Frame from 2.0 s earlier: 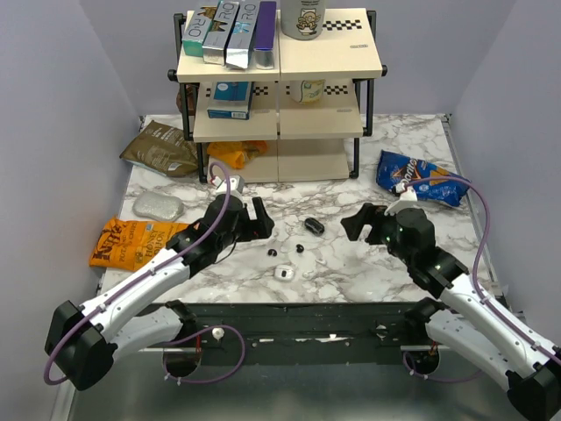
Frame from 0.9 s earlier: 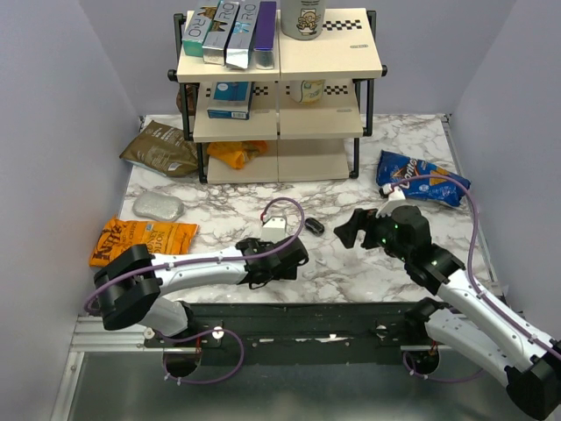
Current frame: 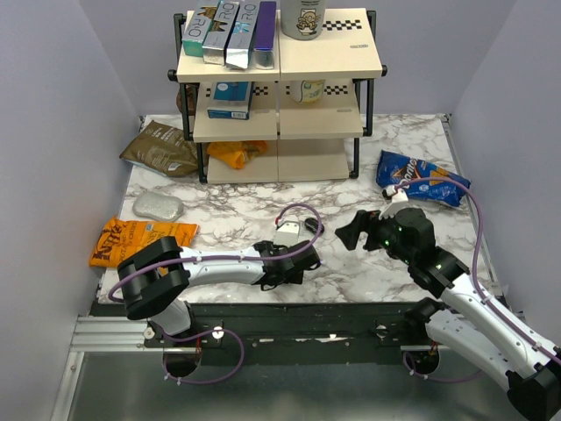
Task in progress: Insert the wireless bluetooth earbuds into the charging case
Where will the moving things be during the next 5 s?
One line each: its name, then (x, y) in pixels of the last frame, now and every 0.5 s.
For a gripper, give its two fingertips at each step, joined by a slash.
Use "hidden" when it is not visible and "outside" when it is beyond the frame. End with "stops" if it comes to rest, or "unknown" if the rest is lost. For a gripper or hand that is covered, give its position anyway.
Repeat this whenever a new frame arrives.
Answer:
white charging case: hidden hidden hidden hidden hidden (280, 234) (287, 238) (291, 240) stops
robot's left gripper: (272, 271)/(295, 274) (272, 273)/(297, 279) (271, 269)/(295, 277) (279, 270)/(290, 274) (281, 248)/(297, 253) (279, 231)/(293, 242) (286, 226)/(298, 242) (291, 233)/(301, 250) stops
robot's right gripper: (337, 231)/(360, 226) (338, 234)/(362, 230) (339, 234)/(362, 230) (339, 235)/(362, 232) (339, 217)/(362, 213) (337, 185)/(368, 180) (310, 218)/(331, 202) (290, 244)/(308, 223) (290, 241)/(310, 222) (295, 235)/(316, 218) (294, 237)/(308, 225)

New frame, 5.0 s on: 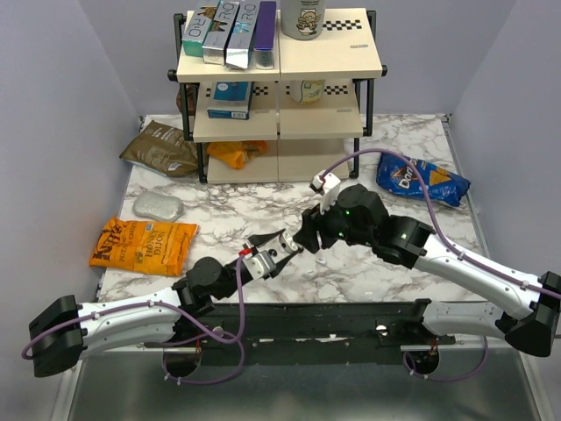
white charging case: (290, 242) (290, 242) (291, 240) (305, 235) (309, 230) (305, 238) (304, 238) (303, 238) (297, 236) (289, 235) (280, 236)
robot's left gripper: (288, 233)/(299, 250) (287, 233)/(298, 250) (286, 229)/(299, 248) (288, 222)/(306, 253) (304, 233)/(308, 263) (308, 233)/(309, 256) (309, 235)/(310, 250) (309, 239)/(309, 249) (306, 240)/(307, 247) (288, 240)/(291, 246) (276, 240)/(280, 246)
robot's right gripper: (294, 238)/(307, 226) (295, 235)/(299, 231) (299, 232)/(299, 232) (310, 228)/(310, 228) (315, 221)/(315, 221) (310, 227)/(310, 227) (307, 228)/(307, 228) (307, 228)/(307, 228) (305, 233)/(308, 221) (325, 214)/(341, 199) (316, 259)/(328, 251)

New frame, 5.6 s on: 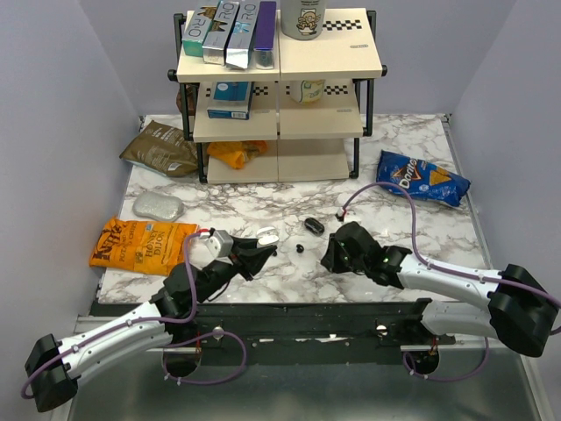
white charging case: (267, 237) (268, 238) (269, 238) (269, 238) (269, 238) (269, 239) (269, 239) (269, 239) (273, 234) (280, 226) (298, 197)
white earbud: (321, 261) (321, 261) (321, 261) (321, 261) hidden hidden hidden hidden hidden (323, 205) (320, 176)
robot's left gripper: (272, 240)/(276, 245) (273, 240)/(277, 245) (273, 241)/(278, 246) (273, 241)/(278, 246) (273, 241)/(278, 246) (273, 242)/(277, 247) (273, 243)/(277, 248) (273, 243)/(277, 248) (272, 242)/(277, 247) (284, 229)/(288, 234) (304, 196)/(308, 202)
robot's right gripper: (323, 261)/(325, 261) (323, 265)/(323, 265) (325, 263)/(325, 263) (328, 253)/(328, 253) (315, 243)/(330, 238) (315, 255)/(328, 248) (316, 260)/(327, 254) (318, 258)/(324, 255) (322, 246)/(325, 244) (320, 207)/(324, 205) (317, 175)/(320, 171)

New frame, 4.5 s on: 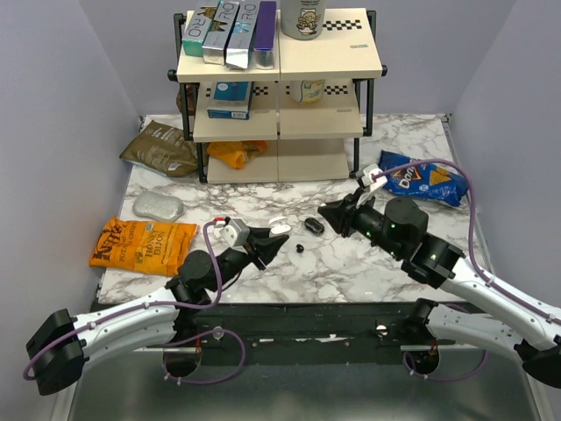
white charging case: (280, 226) (298, 197) (308, 197) (309, 195) (309, 195) (307, 195) (306, 196) (305, 197) (297, 198) (288, 199) (289, 199)
white earbud: (323, 205) (320, 176) (304, 194) (303, 194) (302, 193) (301, 193) (299, 195) (298, 200) (293, 203) (286, 203) (286, 203)
robot's left gripper: (284, 229)/(288, 234) (304, 195)/(308, 202) (317, 197)/(321, 205) (317, 196)/(321, 203) (317, 197)/(321, 204) (315, 197)/(319, 205) (314, 197)/(318, 205) (311, 199)/(315, 206) (305, 200)/(310, 208) (290, 203)/(295, 209) (296, 198)/(301, 204)
robot's right gripper: (320, 207)/(324, 205) (317, 175)/(320, 171) (306, 192)/(308, 187) (301, 198)/(304, 193) (299, 197)/(302, 193) (298, 196)/(300, 192) (294, 202)/(303, 190) (311, 199)/(325, 183) (326, 202)/(334, 195) (309, 208)/(329, 193) (290, 202)/(314, 185)

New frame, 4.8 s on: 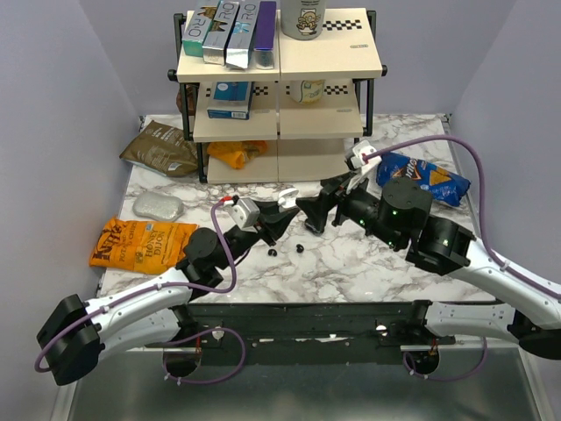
robot's right gripper: (298, 199)/(320, 182) (289, 201)/(313, 184) (284, 200)/(309, 183) (284, 198)/(309, 181) (287, 200)/(312, 183) (289, 200)/(314, 183) (292, 202)/(317, 185) (299, 201)/(325, 185) (300, 204)/(325, 188) (294, 204)/(318, 186) (288, 199)/(313, 182)

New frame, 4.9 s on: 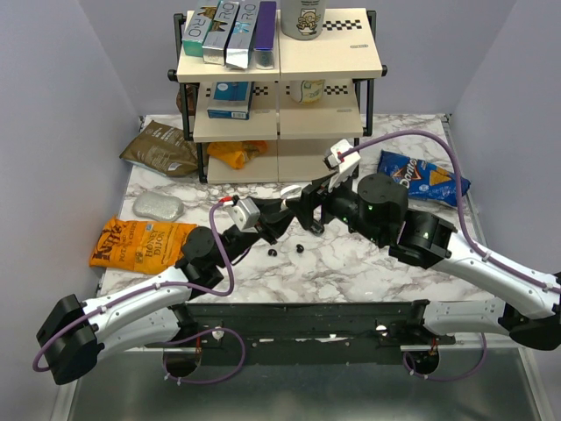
white charging case: (291, 196) (289, 198) (288, 199) (288, 201) (289, 202) (291, 202) (291, 201) (290, 200) (290, 202) (294, 215) (296, 226)
white earbud: hidden (286, 203) (286, 204) (286, 206) (287, 207) hidden hidden hidden hidden hidden (291, 230)
robot's left gripper: (296, 198)/(302, 204) (294, 199)/(300, 206) (294, 200)/(299, 207) (295, 203)/(300, 210) (293, 204)/(298, 211) (297, 204)/(302, 211) (297, 203)/(302, 210) (297, 203)/(301, 210) (295, 203)/(300, 210) (291, 208)/(294, 217) (303, 229)/(303, 237)
robot's right gripper: (288, 199)/(312, 182) (293, 197)/(318, 180) (301, 196)/(326, 179) (292, 201)/(316, 183) (305, 198)/(325, 183) (288, 204)/(301, 193) (284, 205)/(295, 197) (284, 206)/(293, 198) (282, 210)/(301, 195) (323, 209)/(340, 192) (324, 213)/(340, 194)

